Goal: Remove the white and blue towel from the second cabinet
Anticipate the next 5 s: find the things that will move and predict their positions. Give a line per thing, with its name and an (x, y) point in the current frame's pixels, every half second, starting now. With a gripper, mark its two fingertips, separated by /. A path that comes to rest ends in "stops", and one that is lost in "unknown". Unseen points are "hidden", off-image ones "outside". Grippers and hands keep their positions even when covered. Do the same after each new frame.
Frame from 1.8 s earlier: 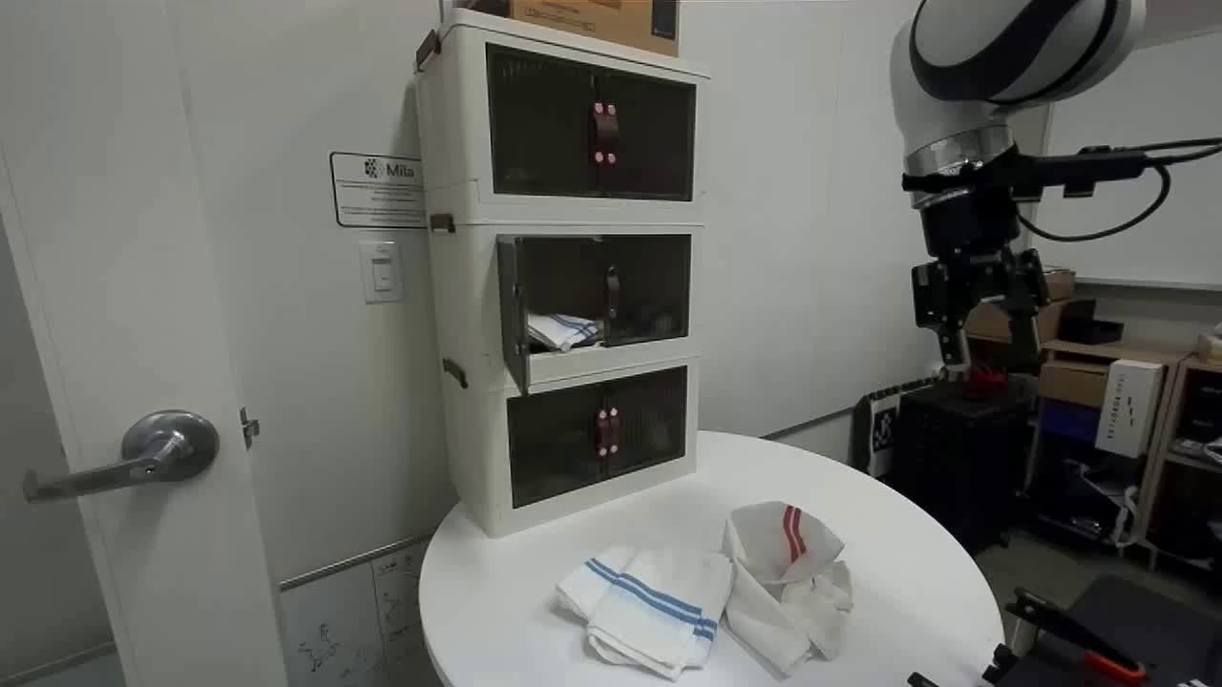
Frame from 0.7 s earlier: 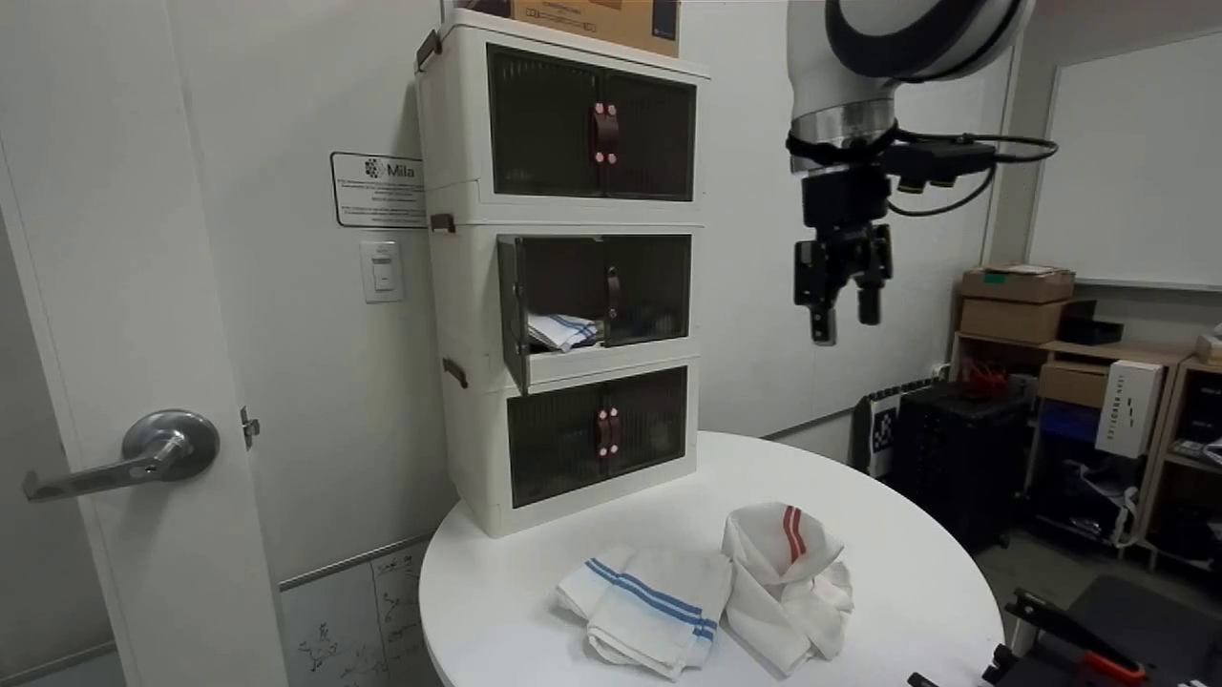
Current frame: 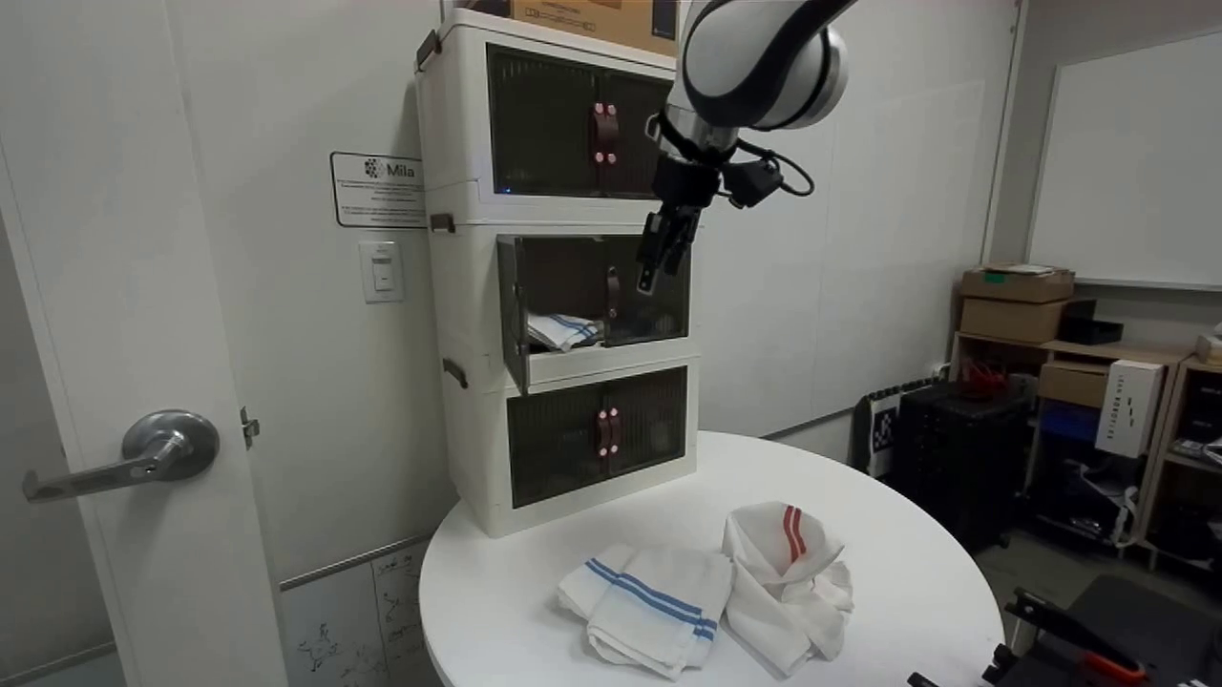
gripper: (669, 273)/(646, 292) (594, 277)/(582, 300) (572, 273)/(563, 299) (578, 281)/(568, 307) (575, 288)/(566, 315) (568, 306)/(559, 338) (566, 301)/(554, 334) (554, 309)/(540, 341) (546, 319)/(536, 343) (542, 332)/(539, 339) (541, 330)/(540, 333)

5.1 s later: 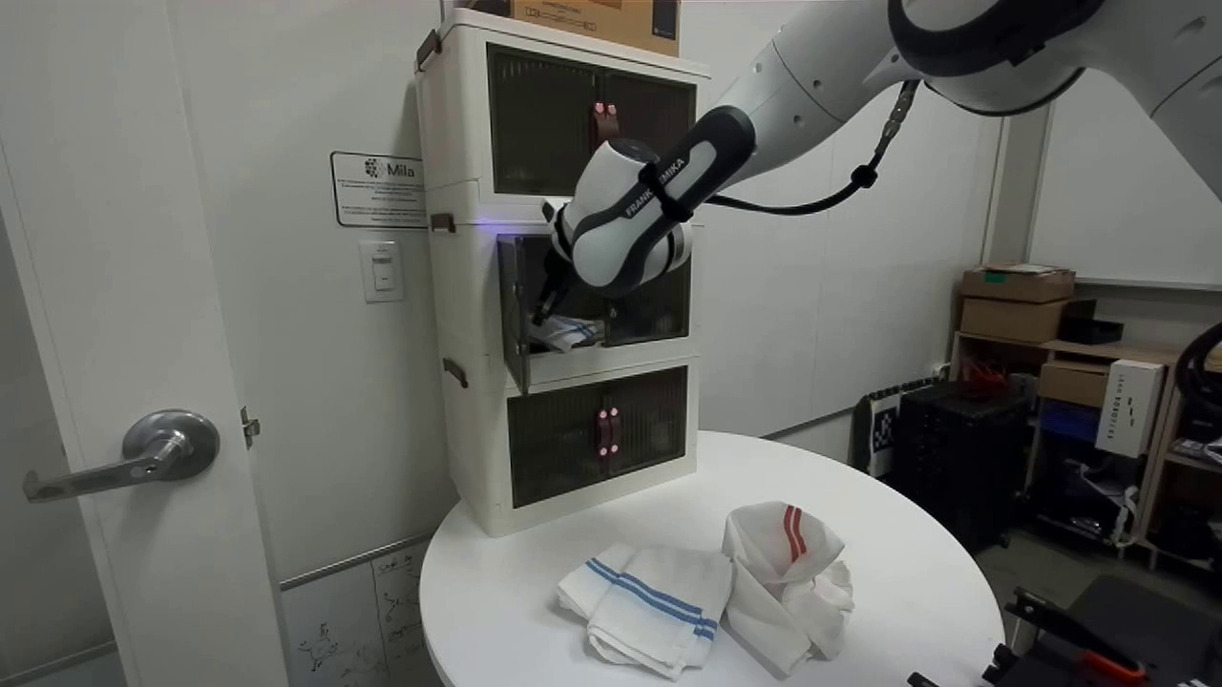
white towel with blue stripes: (561, 332) (561, 332) (561, 332) (561, 332) (561, 332) (561, 332) (560, 322) (556, 310) (560, 326) (581, 375) (611, 448)
gripper: (537, 321)/(536, 324) (530, 292)/(528, 295) (546, 286)/(538, 303) (579, 303)/(570, 337) (566, 322)/(557, 355) (559, 331)/(555, 346) (546, 326)/(545, 332) (550, 295)/(549, 301) (553, 304)/(550, 308) (593, 344)/(590, 347) (616, 413)/(613, 417)

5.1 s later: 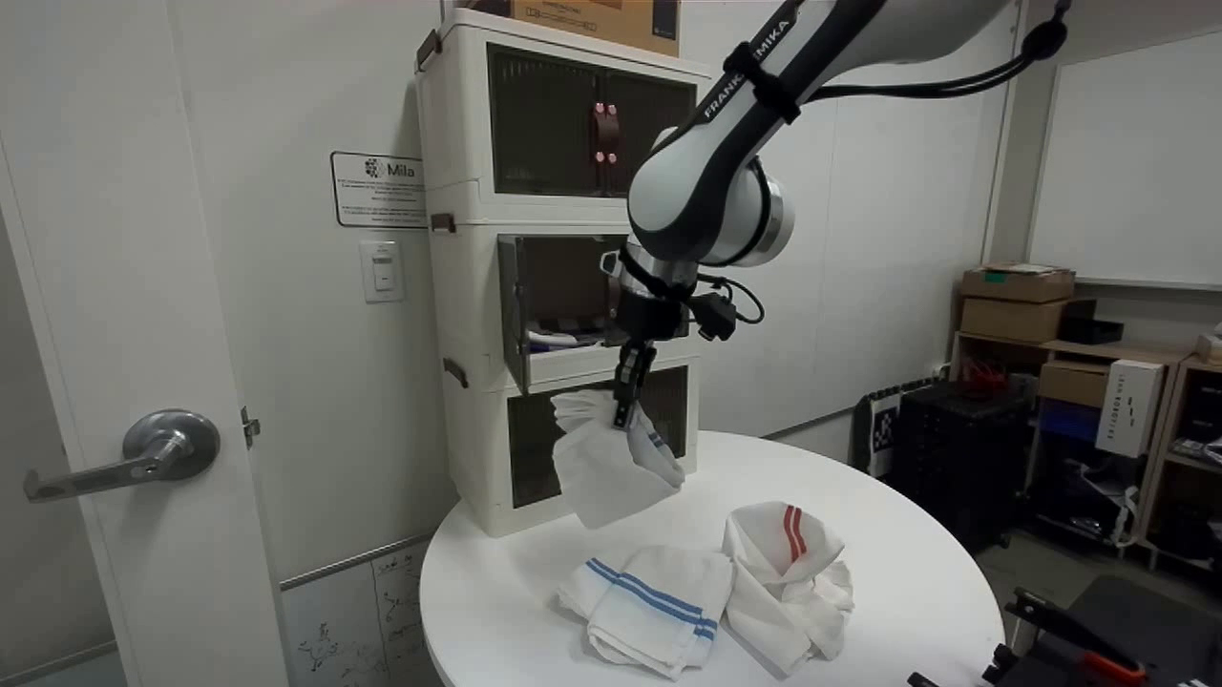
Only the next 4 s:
white towel with blue stripes: (615, 458) (671, 469) (696, 484) (678, 510) (650, 556) (636, 595) stops
gripper: (621, 422)/(619, 427) (675, 448)/(673, 454) (710, 442)/(709, 449) (672, 494)/(670, 502) (628, 539)/(624, 551) (619, 532)/(603, 565) (626, 469)/(604, 499) (690, 386)/(671, 408) (772, 293)/(751, 310)

